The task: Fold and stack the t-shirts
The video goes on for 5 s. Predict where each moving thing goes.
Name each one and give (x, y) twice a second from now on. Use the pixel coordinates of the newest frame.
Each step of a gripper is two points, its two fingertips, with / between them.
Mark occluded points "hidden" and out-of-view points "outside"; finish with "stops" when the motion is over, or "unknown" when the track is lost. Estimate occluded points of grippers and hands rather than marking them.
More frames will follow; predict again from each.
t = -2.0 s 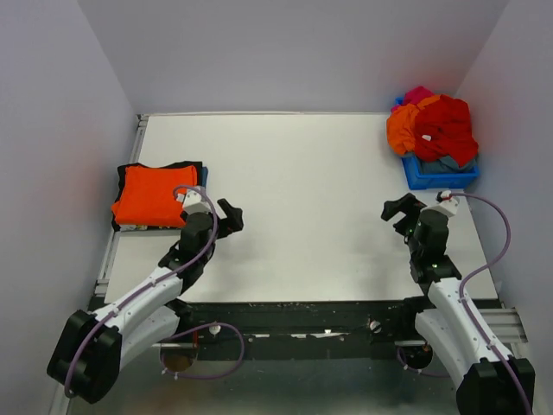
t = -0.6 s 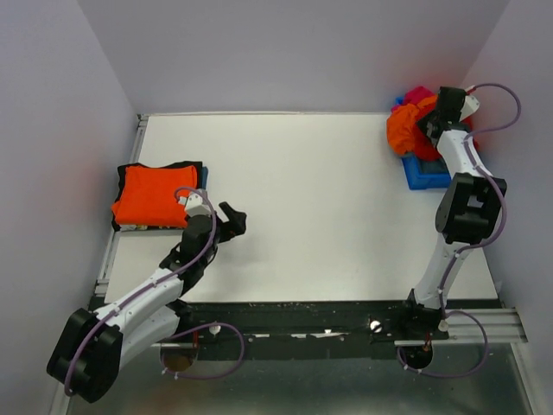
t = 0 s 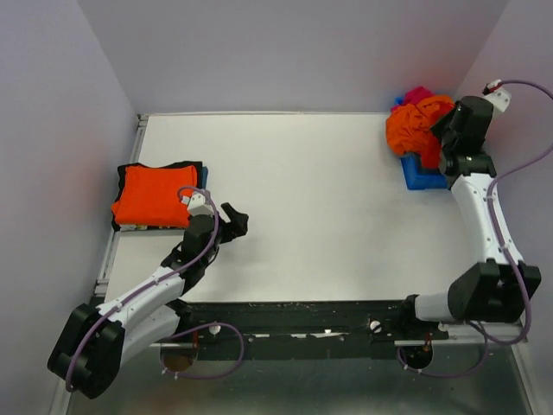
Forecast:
red t-shirt: (449, 135) (346, 163) (293, 201) (272, 216) (278, 216) (297, 217) (315, 218) (320, 218) (320, 218) (319, 216) (311, 203)
robot's left gripper: (225, 221)/(246, 215) (226, 220)/(247, 215) (226, 219)/(248, 215) (215, 222)/(237, 215) (214, 223)/(237, 216) (217, 224)/(240, 218) (217, 225)/(240, 218) (220, 233)/(242, 225) (232, 230)/(243, 226) (243, 222)/(243, 222) (268, 165)/(268, 165)
robot's right gripper: (441, 118)/(441, 118) (363, 105)/(385, 103) (335, 200)/(352, 197) (318, 215)/(332, 214) (313, 226)/(322, 225) (321, 219)/(321, 219) (357, 201)/(372, 205) (368, 216)/(382, 223) (370, 243)/(382, 251) (369, 254)/(369, 254) (335, 237)/(335, 237)

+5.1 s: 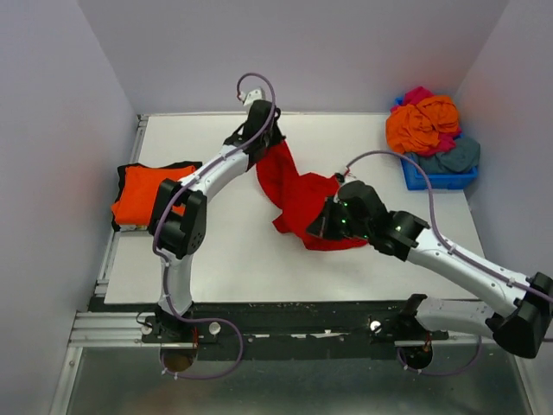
red t-shirt: (309, 201) (302, 210) (302, 210) (302, 210) (302, 210) (307, 206) (309, 203) (306, 194) (301, 172) (302, 172) (303, 142)
robot's left gripper: (277, 134)/(277, 134) (235, 152)/(258, 140) (224, 225)/(244, 214) (234, 255)/(252, 245) (250, 261)/(259, 256) (247, 231)/(247, 231) (219, 201)/(219, 201) (205, 165)/(205, 165) (168, 107)/(168, 107) (161, 114)/(161, 114) (171, 52)/(171, 52)
robot's right gripper: (307, 229)/(307, 229) (289, 238)/(307, 237) (340, 236)/(355, 240) (343, 238)/(358, 243) (347, 240)/(362, 246) (356, 230)/(372, 237) (344, 227)/(360, 231) (370, 202)/(370, 202) (416, 144)/(416, 144) (420, 146)/(420, 146) (404, 83)/(404, 83)

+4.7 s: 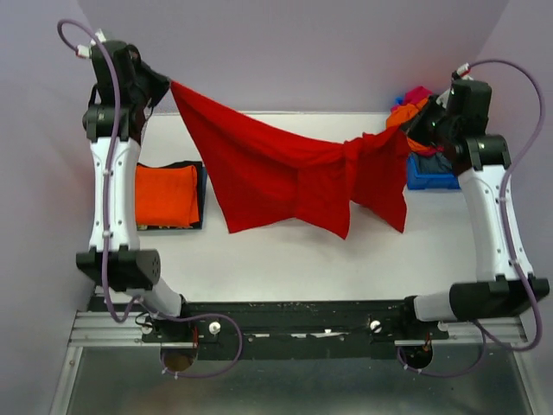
red t-shirt: (289, 169) (315, 119) (302, 192) (290, 183) (278, 173) (276, 172) (279, 173) (309, 158) (324, 177) (290, 193) (320, 142)
robot's left gripper: (166, 79)/(166, 79) (179, 103)/(179, 103) (186, 137)/(186, 137) (196, 136)/(196, 136) (196, 135)/(196, 135) (195, 136)/(195, 136) (196, 133)/(196, 133) (195, 85)/(195, 85) (126, 71)/(126, 71) (189, 91)/(189, 91) (163, 30)/(163, 30)
robot's right gripper: (404, 126)/(404, 126) (401, 127)/(401, 127) (395, 154)/(395, 154) (369, 172)/(382, 179) (341, 201)/(352, 205) (332, 205)/(341, 208) (338, 176)/(338, 176) (419, 60)/(419, 60) outside (390, 75)/(390, 75) (453, 24)/(453, 24)

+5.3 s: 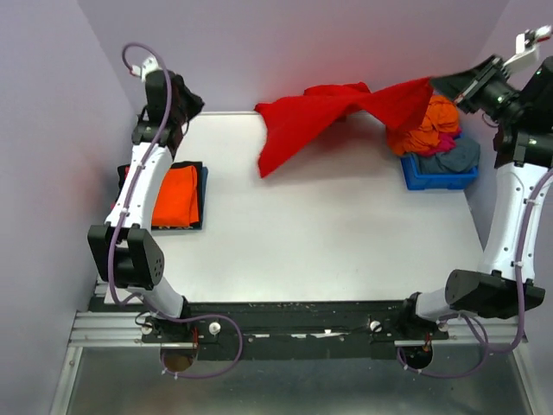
red t-shirt: (337, 115) (337, 154) (337, 159) (337, 159) (337, 159) (327, 165) (310, 179) (305, 183) (307, 176) (307, 169) (307, 167)
robot's left gripper: (198, 98)/(198, 98) (235, 168)/(246, 162) (272, 191)/(285, 182) (292, 198)/(302, 189) (297, 188)/(297, 188) (244, 192)/(244, 192) (217, 221)/(217, 221) (212, 226)/(212, 226) (217, 199)/(217, 199) (216, 184)/(216, 184) (218, 177)/(218, 177)
robot's right gripper: (431, 80)/(431, 80) (398, 182)/(398, 182) (399, 191)/(399, 191) (399, 192)/(399, 192) (400, 191)/(400, 191) (405, 205)/(405, 205) (404, 223)/(404, 223) (398, 224)/(398, 224) (388, 182)/(388, 182) (387, 157)/(387, 157) (386, 149)/(386, 149)

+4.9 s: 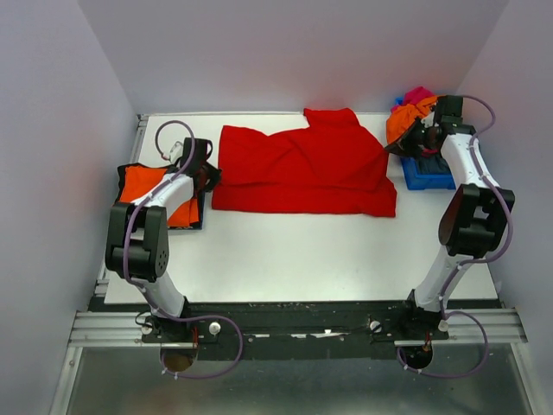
robot's left gripper: (218, 178)/(218, 178) (219, 173)/(219, 173) (215, 178)/(225, 164) (215, 217)/(221, 205) (217, 213)/(223, 201) (216, 208)/(222, 197) (217, 206)/(221, 197) (215, 199)/(215, 199) (212, 199)/(212, 199) (210, 197)/(210, 197) (205, 182)/(205, 182)
robot's right gripper: (386, 150)/(386, 150) (386, 142)/(386, 142) (380, 152)/(389, 163) (384, 204)/(388, 210) (385, 203)/(389, 211) (389, 208)/(390, 210) (392, 199)/(392, 199) (387, 207)/(391, 214) (389, 205)/(392, 210) (394, 208)/(394, 208) (411, 172)/(411, 172)

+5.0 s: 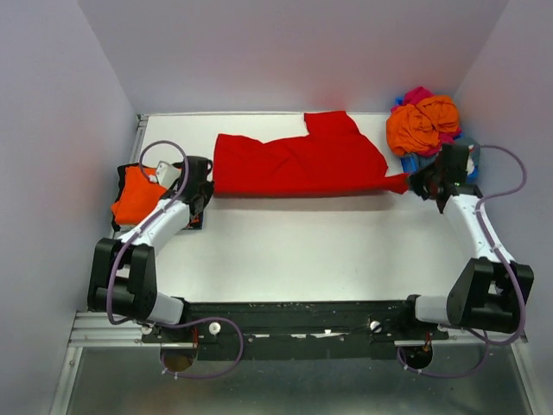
red t-shirt: (305, 162) (301, 189) (299, 209) (300, 215) stops
robot's left gripper: (206, 188)/(206, 188) (196, 221)/(196, 221) (195, 249)/(195, 249) (188, 256)/(198, 239) (191, 225)/(205, 211) (218, 218)/(234, 210) (297, 203)/(313, 203) (345, 206)/(357, 210) (354, 217)/(363, 222) (358, 225)/(359, 226) (348, 220)/(348, 220)
robot's right gripper: (408, 180)/(408, 180) (400, 230)/(400, 230) (400, 257)/(400, 257) (400, 237)/(407, 245) (379, 227)/(380, 229) (360, 218)/(369, 226) (373, 215)/(373, 215) (371, 242)/(371, 242) stops

